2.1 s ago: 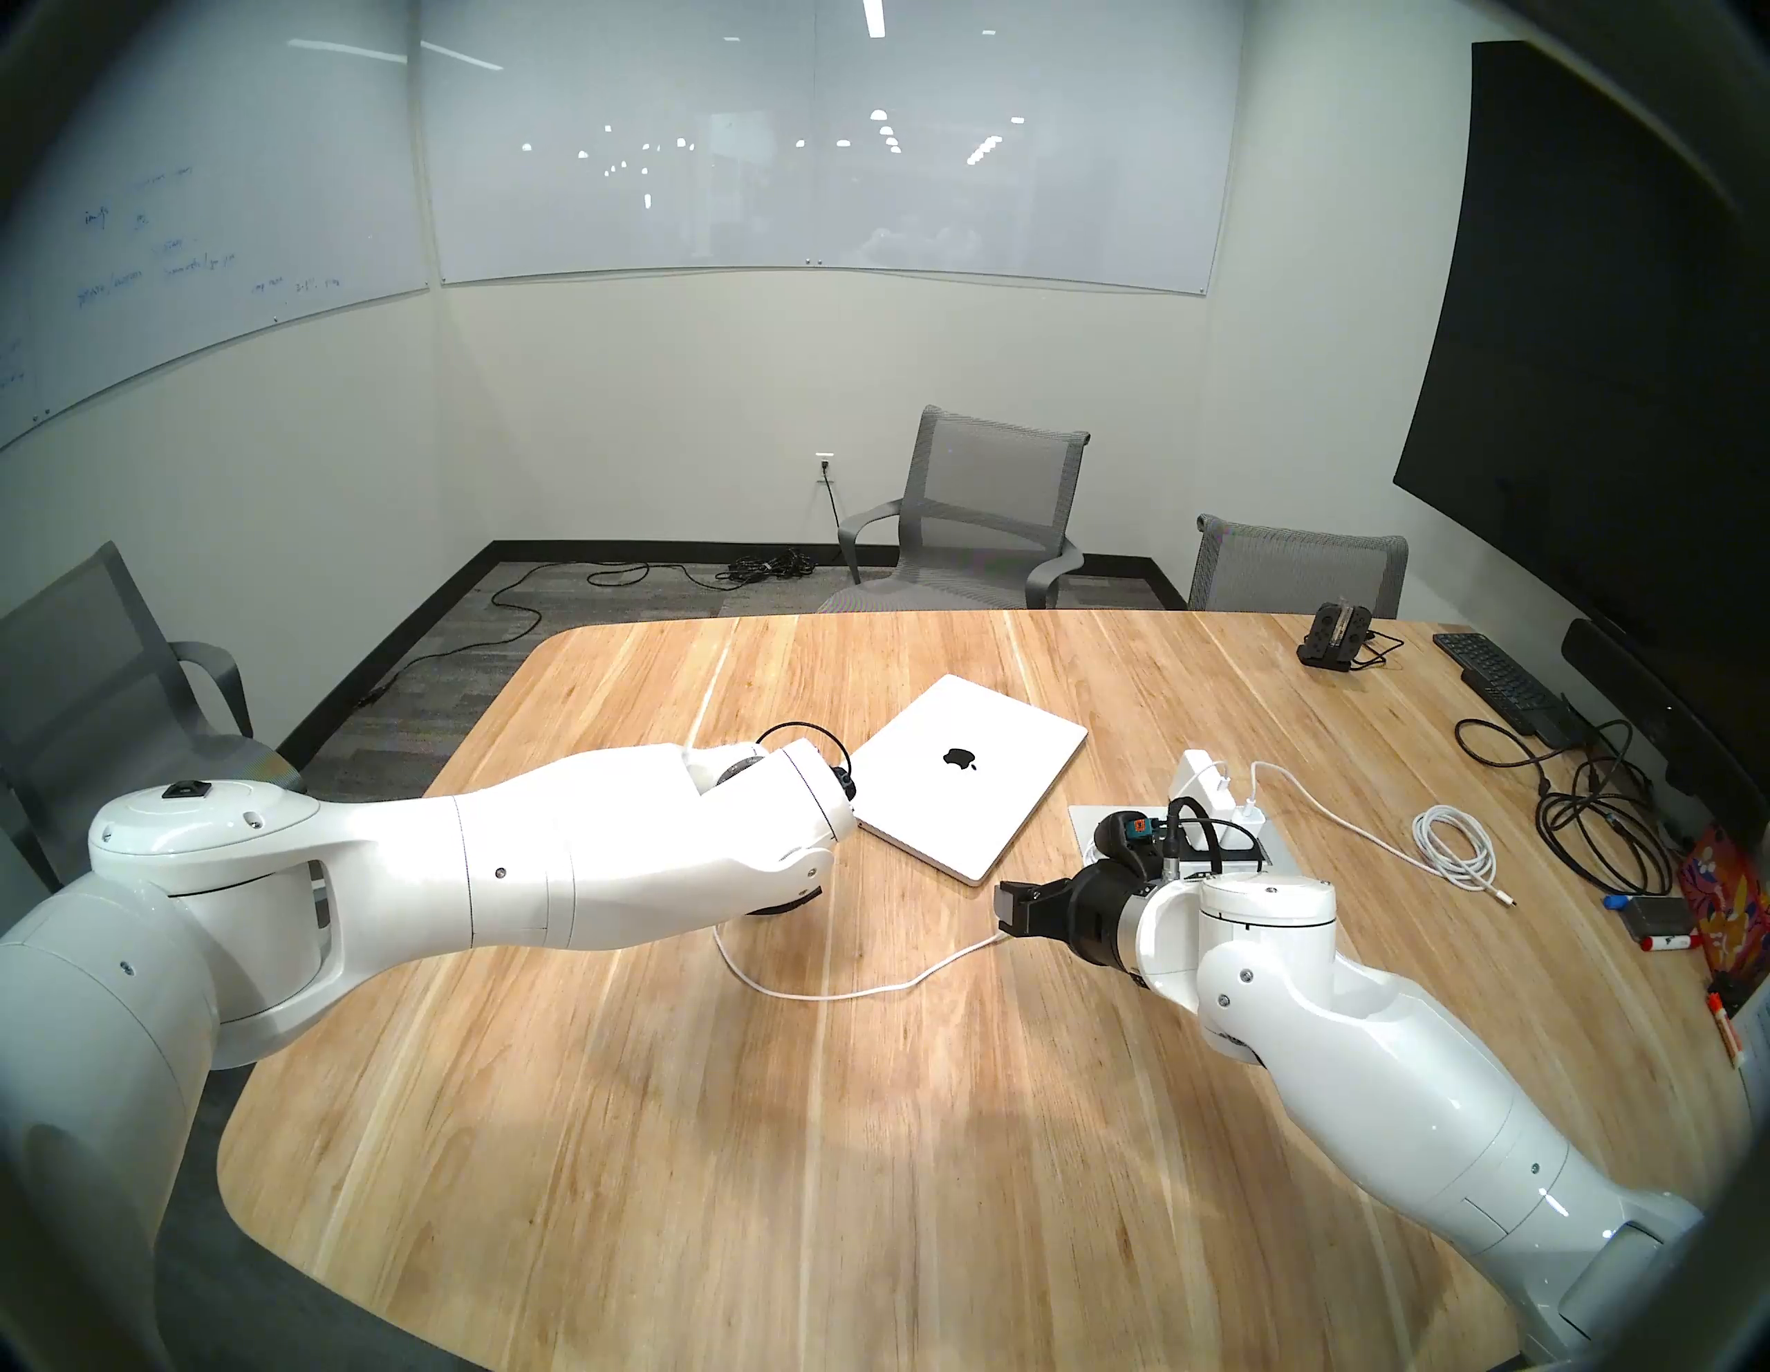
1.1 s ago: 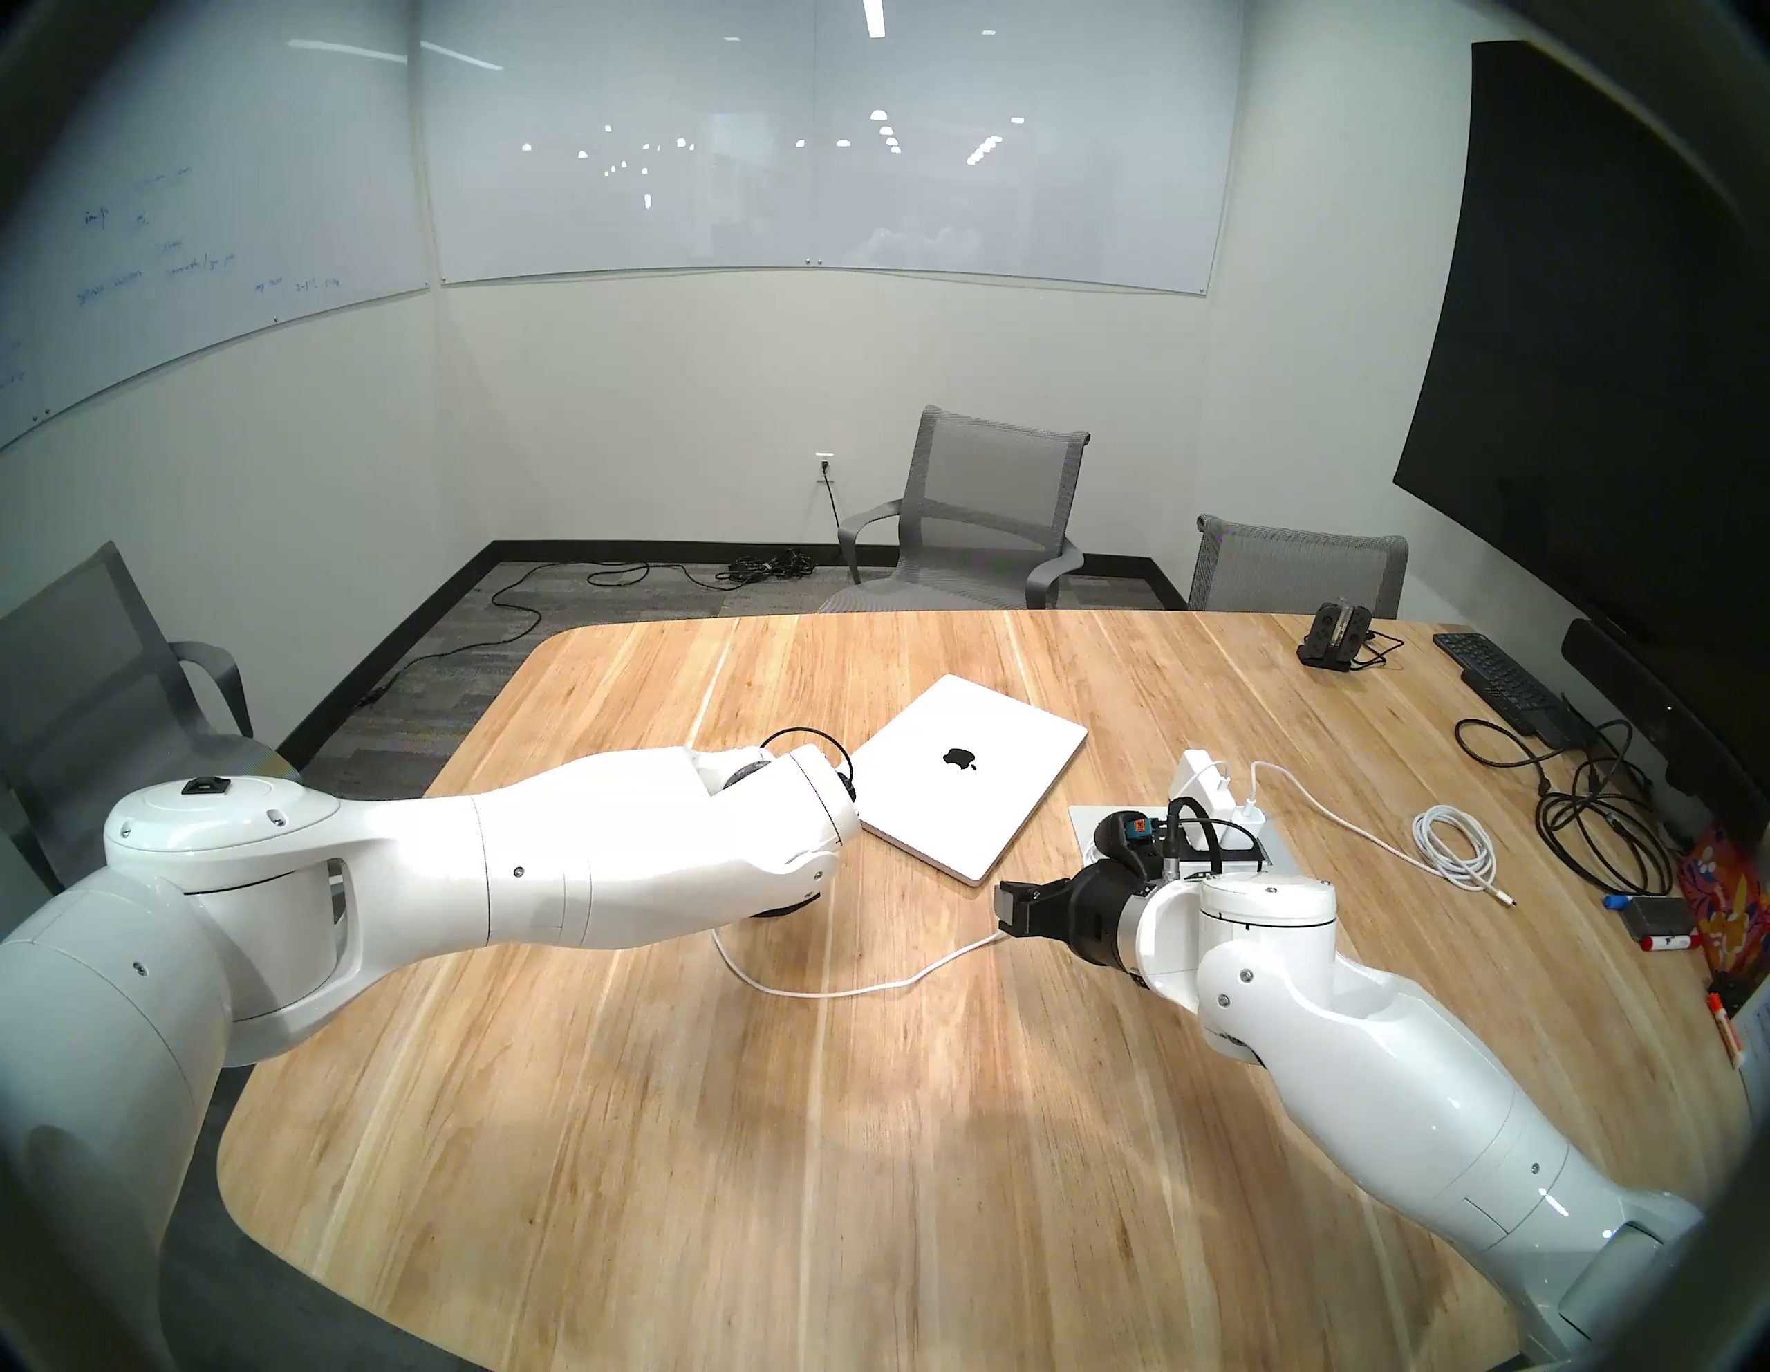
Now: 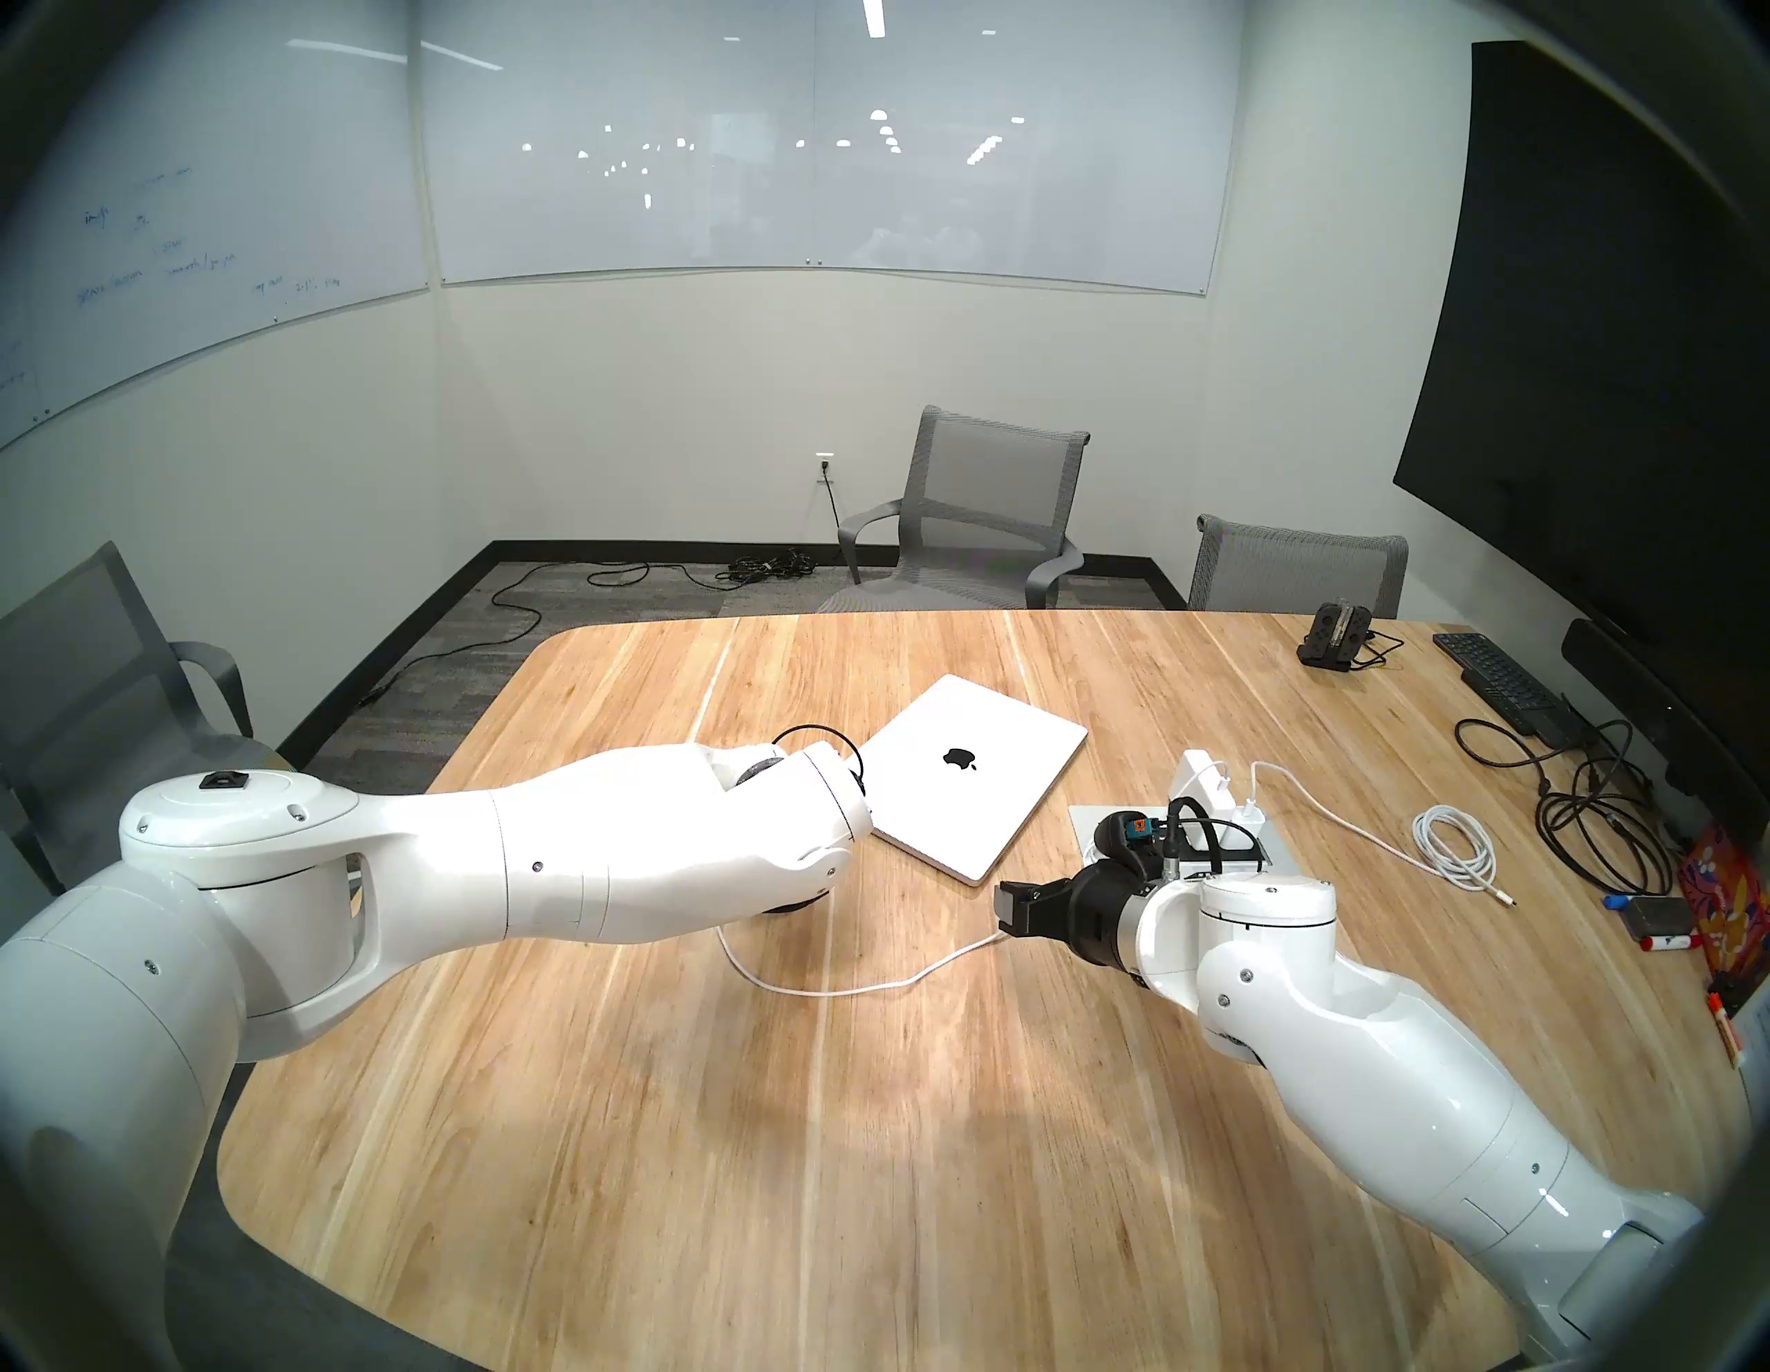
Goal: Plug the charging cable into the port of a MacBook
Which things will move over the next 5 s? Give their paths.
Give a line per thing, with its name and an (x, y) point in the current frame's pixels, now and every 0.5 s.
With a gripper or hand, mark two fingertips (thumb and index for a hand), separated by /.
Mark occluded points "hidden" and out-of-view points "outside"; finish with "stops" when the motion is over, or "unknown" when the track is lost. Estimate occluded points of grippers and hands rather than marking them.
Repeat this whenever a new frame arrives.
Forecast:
left robot hand: (805, 822)/(791, 808) (805, 819)/(791, 806) (808, 820)/(794, 806) (813, 821)/(799, 808) (815, 822)/(799, 808) (819, 822)/(797, 806) (825, 822)/(784, 796) (843, 813)/(765, 773) (847, 796)/(748, 735) (805, 779)/(705, 714) (740, 801)/(638, 755)
robot's left gripper: (780, 827)/(781, 829) (778, 826)/(780, 829) (786, 823)/(787, 825) (791, 826)/(792, 829) (794, 832)/(796, 834) (797, 831)/(798, 833) (796, 828)/(797, 830) (779, 791)/(813, 851) (792, 747)/(839, 805) (729, 702)/(790, 750) (655, 745)/(725, 785)

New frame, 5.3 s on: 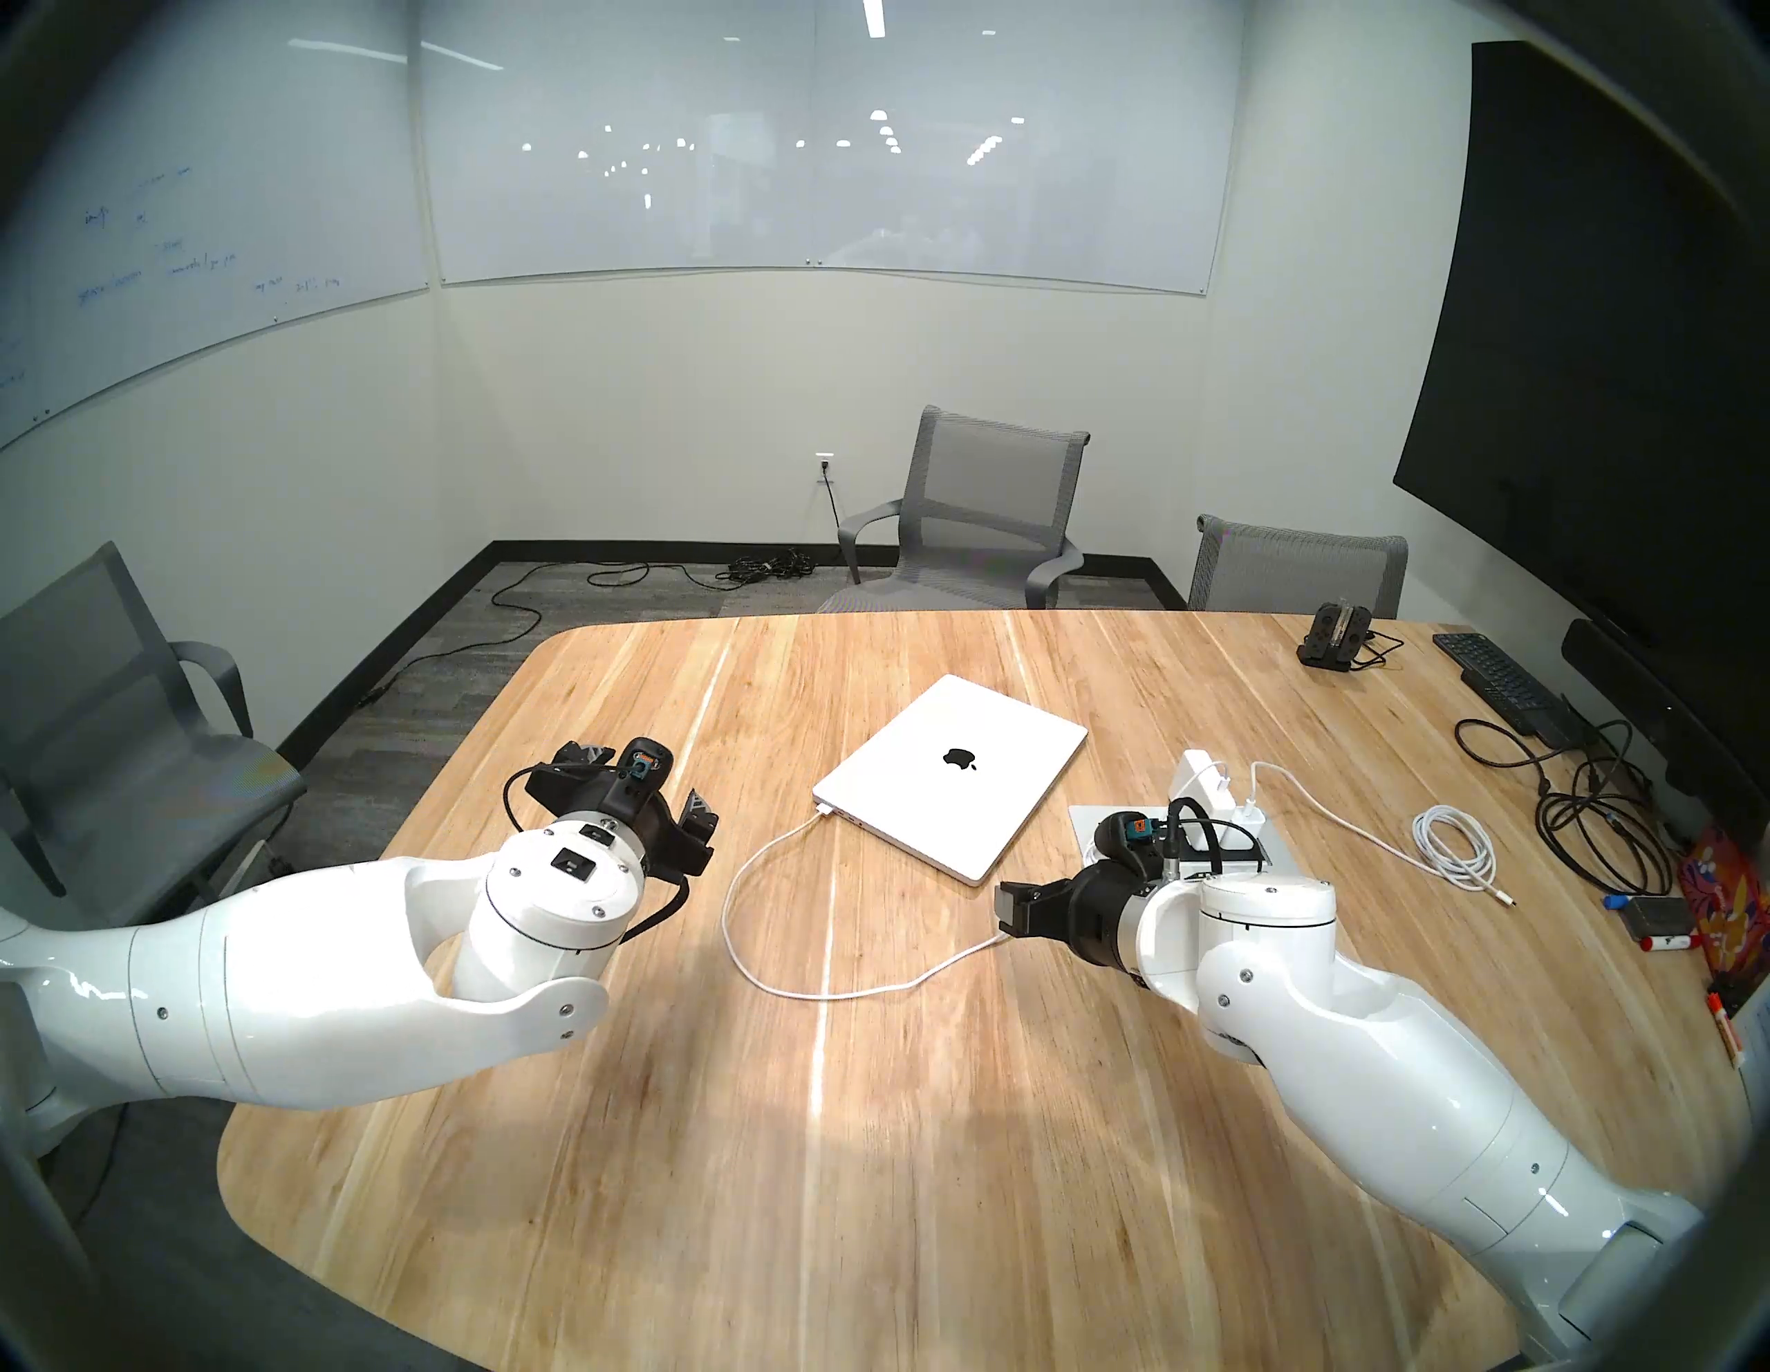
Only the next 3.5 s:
left robot hand: (697, 794)/(586, 750) (691, 788)/(594, 752) (685, 782)/(594, 749) (680, 777)/(592, 747) (680, 779)/(592, 747) (680, 780)/(592, 747) (689, 752)/(603, 719) (703, 739)/(619, 708)
robot's left gripper: (617, 752)/(692, 790) (608, 750)/(688, 782) (603, 750)/(683, 781) (598, 747)/(678, 778) (597, 748)/(678, 778) (597, 748)/(678, 778) (607, 720)/(685, 751) (624, 707)/(701, 736)

